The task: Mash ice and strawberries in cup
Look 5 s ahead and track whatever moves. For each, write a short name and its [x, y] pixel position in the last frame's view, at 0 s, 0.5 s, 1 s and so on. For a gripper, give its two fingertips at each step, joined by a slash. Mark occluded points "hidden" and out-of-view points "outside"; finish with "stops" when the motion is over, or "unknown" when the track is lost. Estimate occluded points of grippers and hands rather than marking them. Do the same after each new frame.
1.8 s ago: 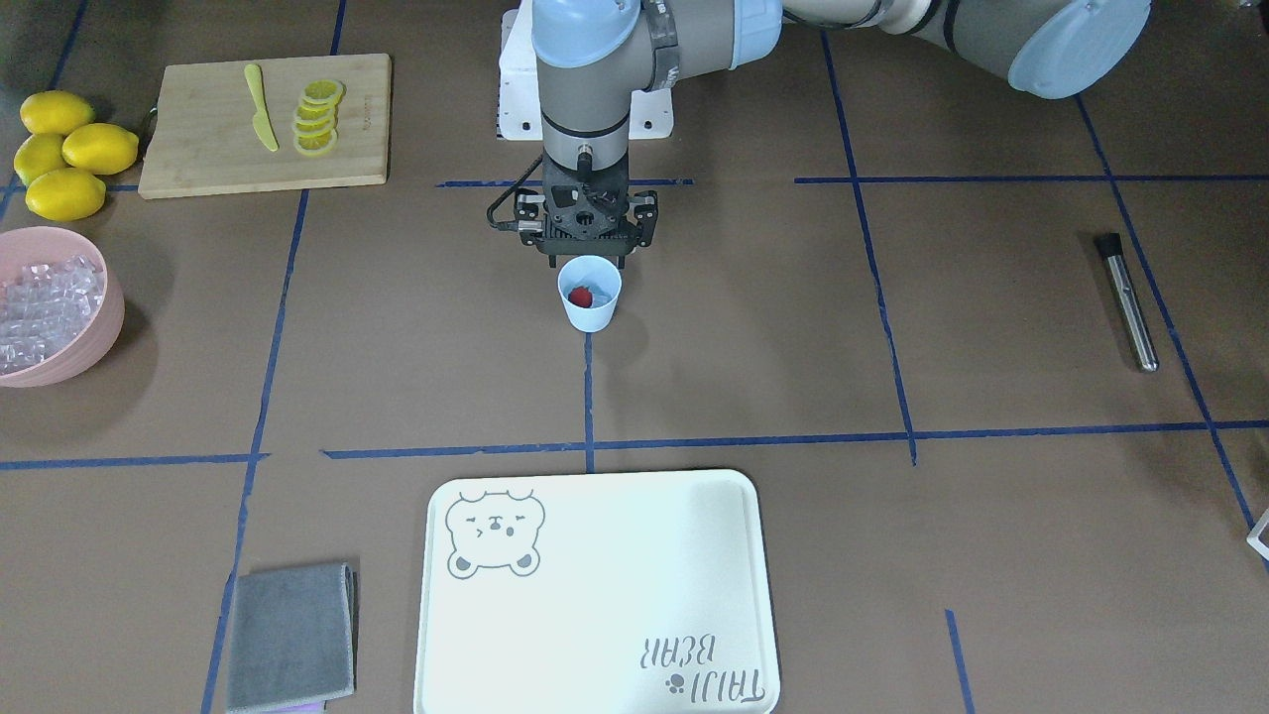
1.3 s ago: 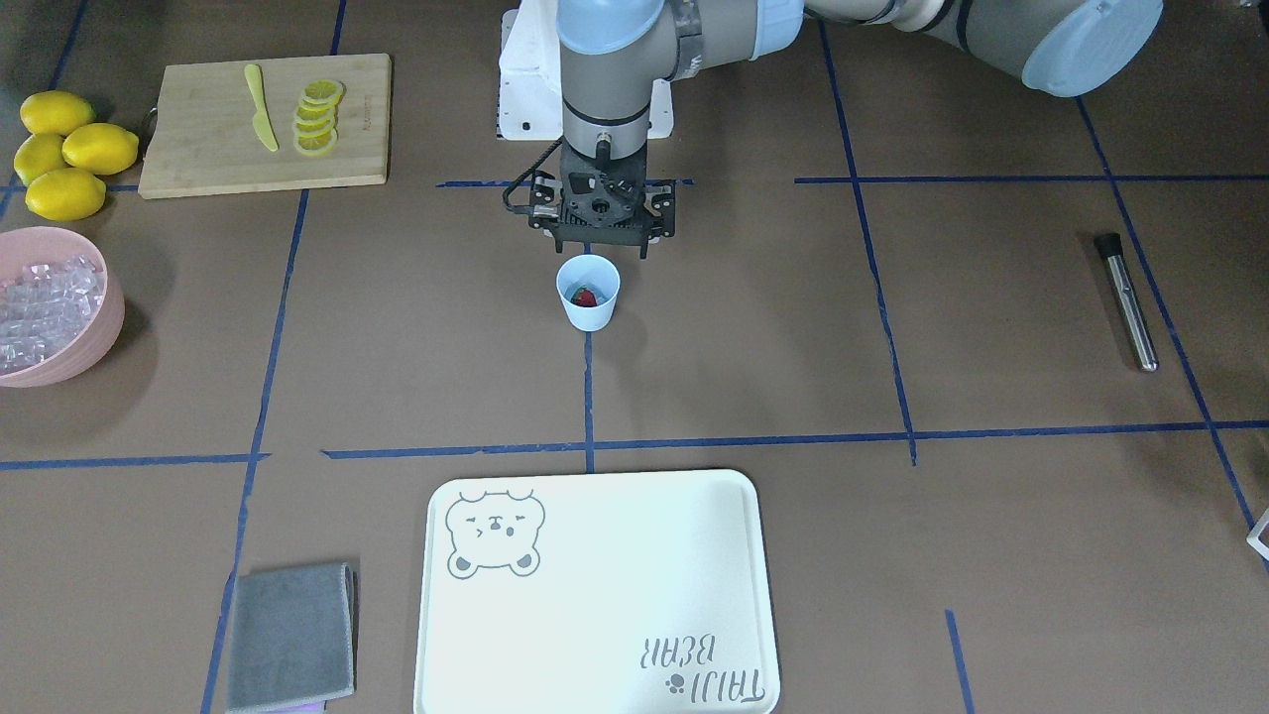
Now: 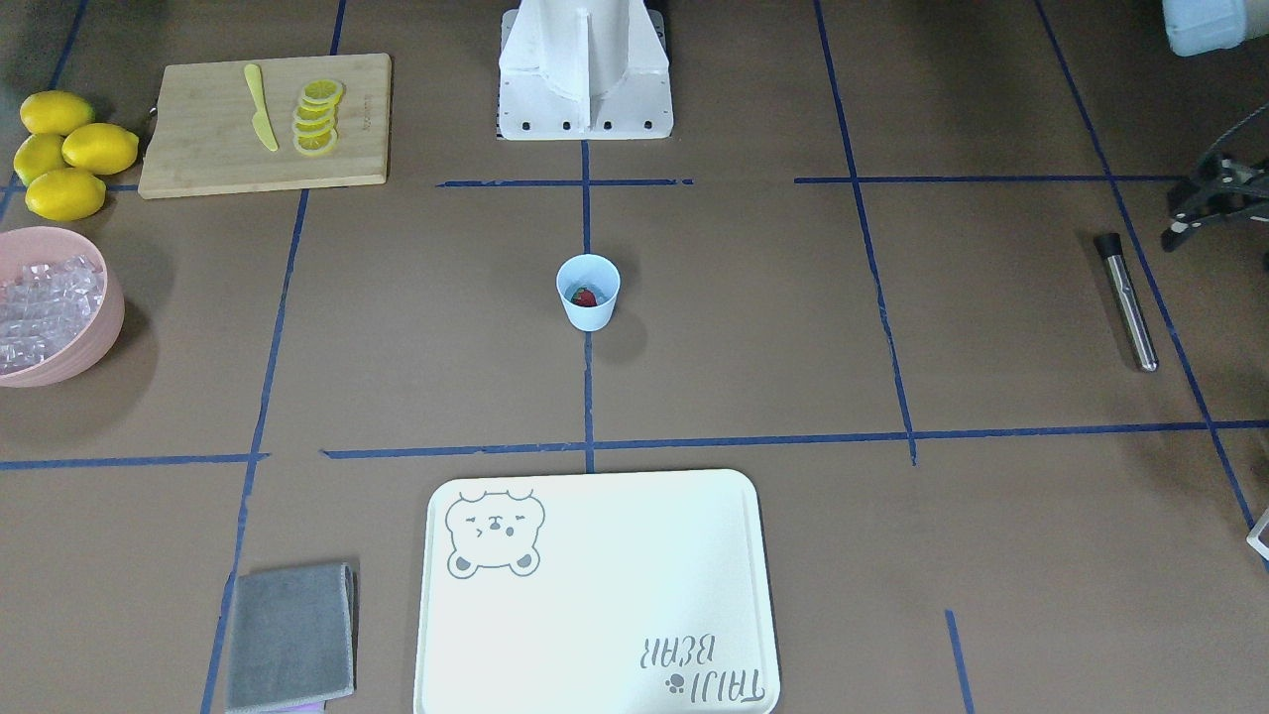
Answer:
steel muddler with black tip: [1128, 301] [1128, 301] [1128, 301] [1128, 301] [1128, 301] [1128, 301] [1128, 301] [1128, 302] [1125, 305] [1122, 307] [1036, 318]
robot's left gripper: [1264, 267]/[1171, 247] outside outside outside [1267, 306]/[1200, 300] [1209, 323]/[1146, 319] [1184, 328]/[1121, 323] [1166, 329]/[1106, 322] [1143, 333]/[1113, 330] [1131, 338]/[1111, 335] [1105, 369]/[1084, 362]

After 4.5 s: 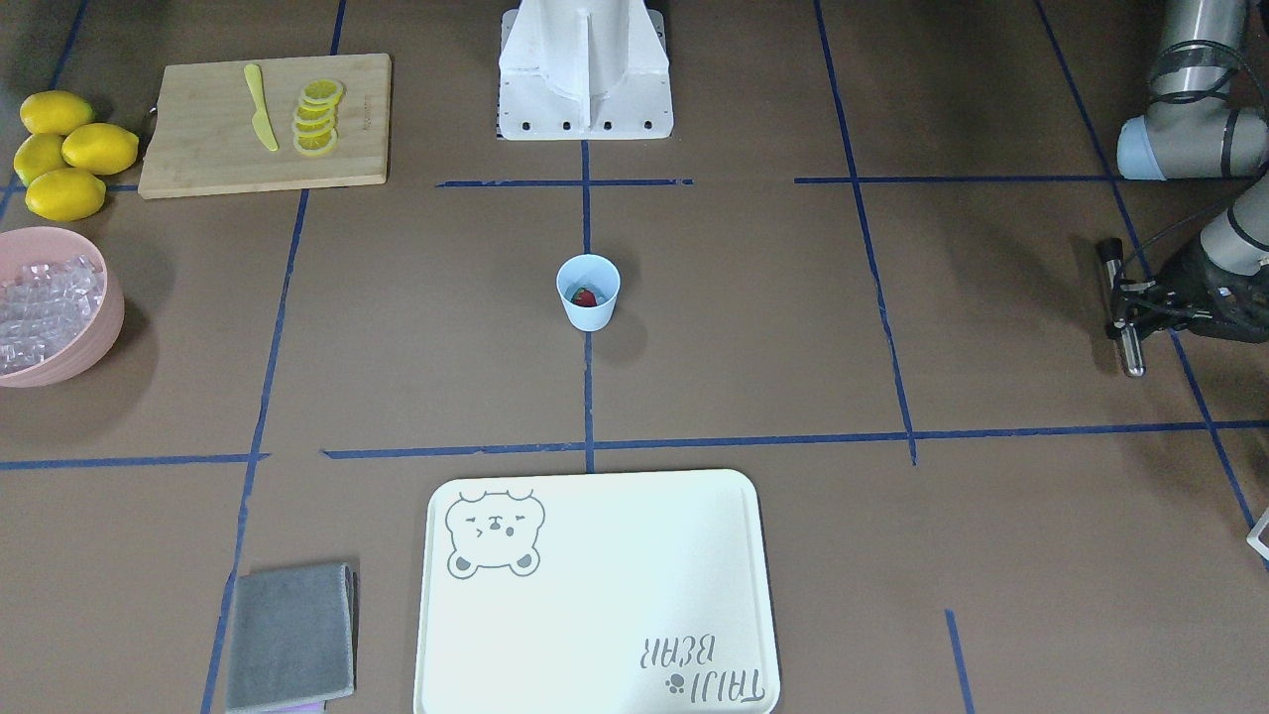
steel muddler with black tip: [1122, 307] [1034, 318] [947, 329] [847, 324] [696, 249] [609, 209] [589, 207] [574, 220] [567, 236] stops
robot's left gripper: [1131, 338]/[1111, 335] [1104, 369]/[1083, 362] [1022, 407]/[999, 391] [829, 351]/[811, 328] [660, 259]/[648, 235] [587, 200]/[573, 175] [568, 191]/[555, 169] [559, 221]/[547, 201] [556, 240]/[543, 220] stops

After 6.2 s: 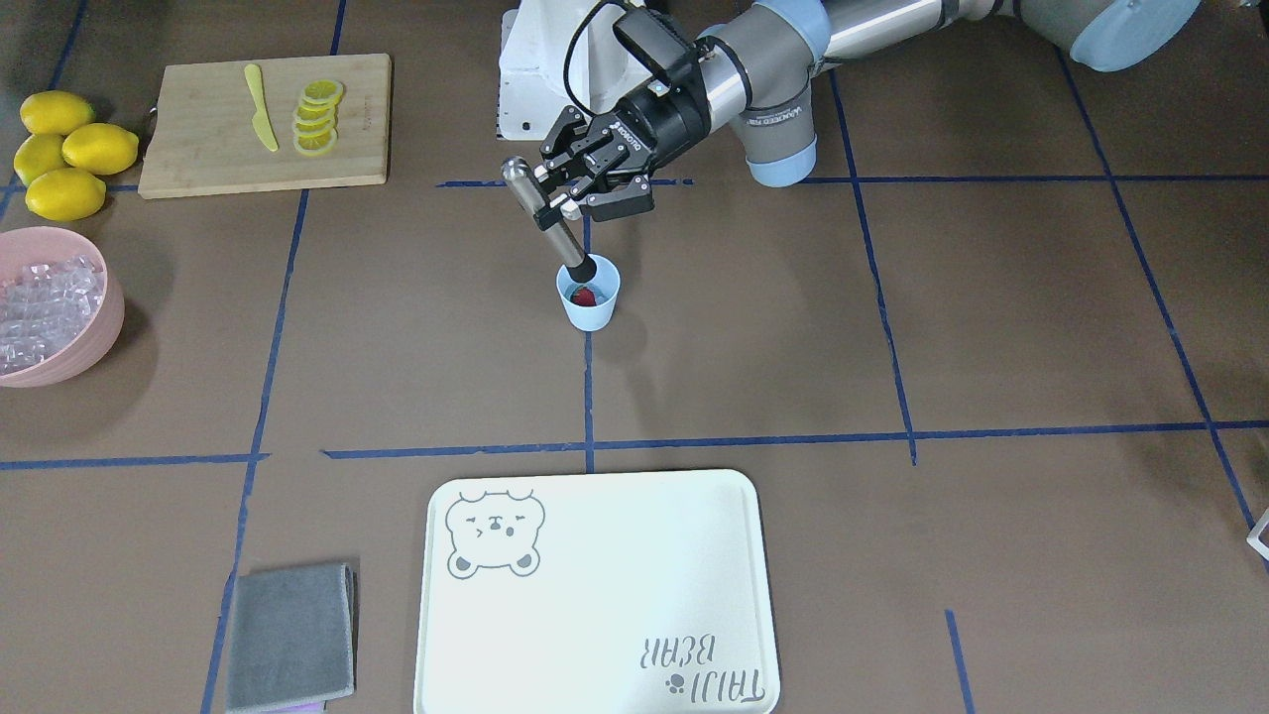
steel muddler with black tip: [551, 222] [610, 255] [668, 288] [793, 310] [995, 319] [1077, 318] [1124, 313] [1170, 309] [1165, 312] [1135, 319] [1134, 319]
robot's left gripper: [534, 224]/[519, 205] [554, 263]/[536, 247] [638, 307]/[619, 295] [764, 348]/[741, 337] [988, 368]/[958, 360] [1161, 326]/[1134, 328] [1188, 309]/[1165, 312] [1198, 337]/[1177, 339] [1194, 342]/[1173, 344] [1162, 342]/[1139, 343] [1171, 339]/[1110, 338]

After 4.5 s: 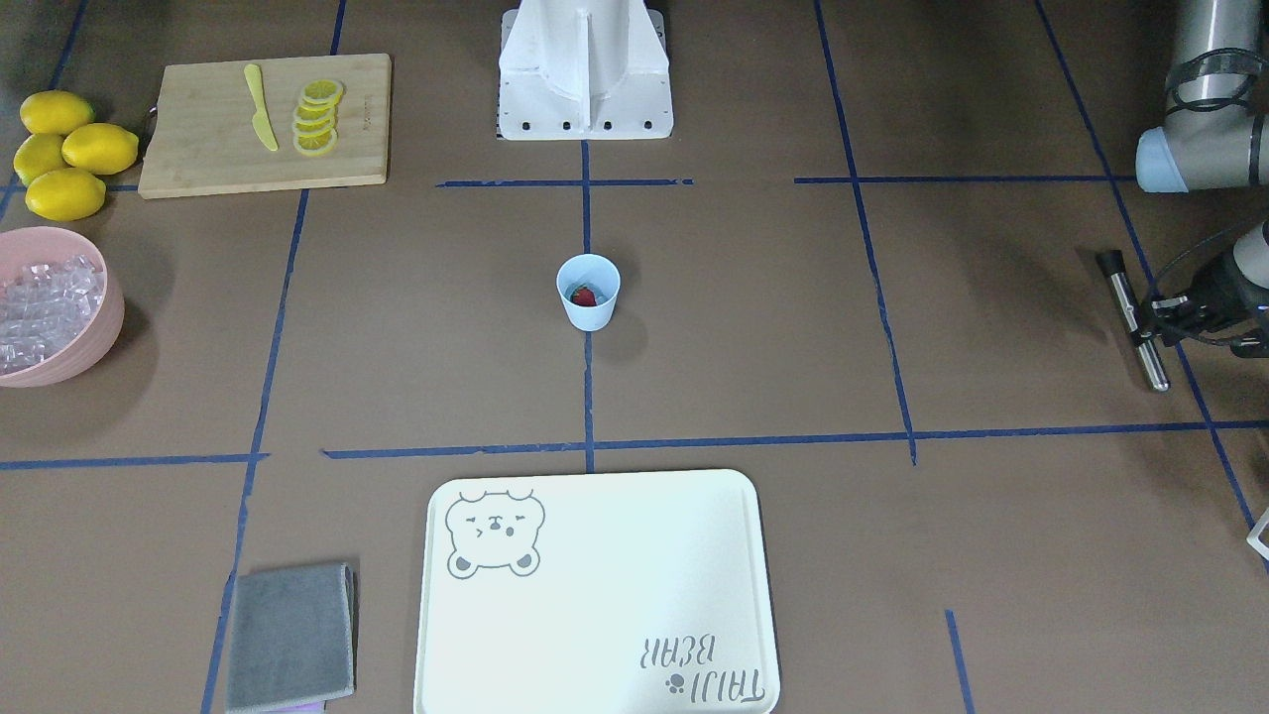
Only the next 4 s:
robot's left gripper: [1162, 342]/[1138, 343] [1171, 339]/[1110, 337] [1217, 340]/[1152, 332] outside outside outside outside outside outside

